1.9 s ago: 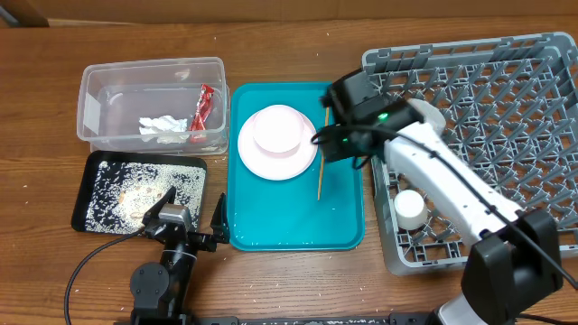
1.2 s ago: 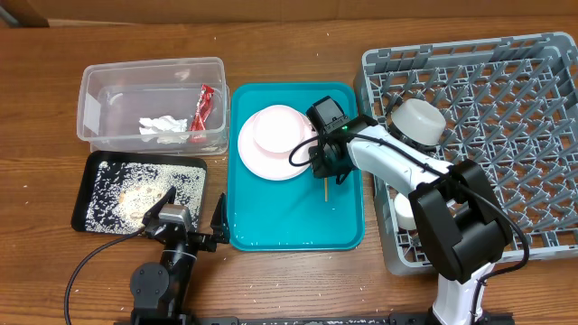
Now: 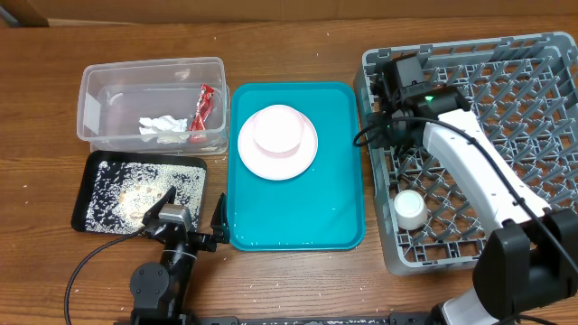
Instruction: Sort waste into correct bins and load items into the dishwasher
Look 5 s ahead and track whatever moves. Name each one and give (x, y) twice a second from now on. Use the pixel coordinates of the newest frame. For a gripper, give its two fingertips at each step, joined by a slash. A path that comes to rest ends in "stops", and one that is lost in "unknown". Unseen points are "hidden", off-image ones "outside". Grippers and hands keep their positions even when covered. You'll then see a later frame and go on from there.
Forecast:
small pink bowl: (277, 129) (276, 129) (289, 117) (327, 110) (400, 112) (474, 114) (517, 113) (512, 108) (508, 102) (491, 104) (484, 106)
robot's right gripper: (370, 134)/(387, 131) (297, 126)/(314, 125) (305, 139)/(305, 139) (390, 117)/(390, 117) (544, 114)/(545, 115) (530, 126)/(530, 126) (515, 122)/(515, 122) (522, 118)/(522, 118) (521, 110)/(521, 110) (500, 108)/(500, 108) (494, 105)/(494, 105)

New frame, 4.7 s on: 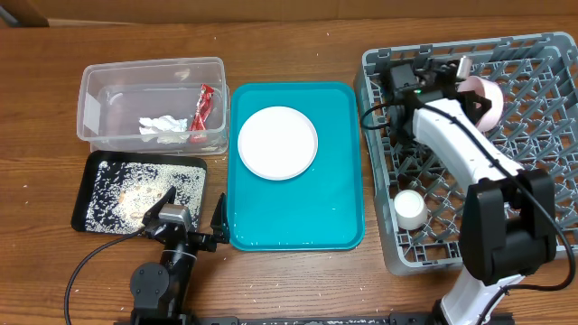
small pink bowl: (480, 104) (487, 107) (494, 110) (475, 119) (467, 122) (467, 122) (467, 122) (467, 122) hidden (467, 122) (467, 122)
pink plate: (277, 143) (277, 143) (277, 143) (277, 143) (277, 143) (277, 143) (281, 135) (356, 89) (459, 38) hidden hidden
robot's right gripper: (489, 106)/(489, 106) (522, 113)/(522, 113) (507, 112)/(507, 112) (461, 109)/(482, 107) (371, 96)/(404, 97) (309, 129)/(333, 135) (318, 152)/(319, 152) (378, 91)/(379, 91) outside outside (570, 119)/(570, 119)

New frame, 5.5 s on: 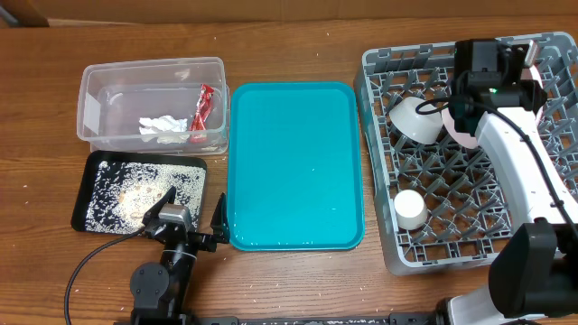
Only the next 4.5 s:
robot's right gripper: (532, 99)/(545, 100) (482, 89)/(492, 90) (406, 99)/(434, 101) (420, 151)/(476, 146) (425, 155)/(485, 150) (418, 159)/(473, 153) (406, 182)/(454, 174) (399, 185)/(445, 176) (397, 188)/(441, 180) (397, 188)/(441, 180)

